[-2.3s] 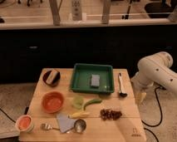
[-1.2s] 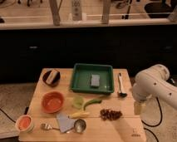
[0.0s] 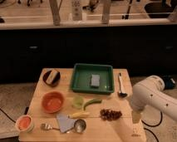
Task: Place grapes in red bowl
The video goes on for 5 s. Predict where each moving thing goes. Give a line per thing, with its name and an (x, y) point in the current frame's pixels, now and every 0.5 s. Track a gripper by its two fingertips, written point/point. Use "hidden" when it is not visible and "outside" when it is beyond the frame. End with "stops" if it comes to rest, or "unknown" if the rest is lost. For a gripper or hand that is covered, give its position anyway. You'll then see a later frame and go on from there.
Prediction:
robot's right gripper: (135, 123)/(127, 101) (133, 125)/(125, 103) (131, 127)/(123, 105) (129, 128)/(120, 107) (128, 129)/(118, 108) (127, 129)/(117, 109) (126, 129)/(116, 109) (126, 129)/(115, 109) (125, 129)/(114, 109) stops

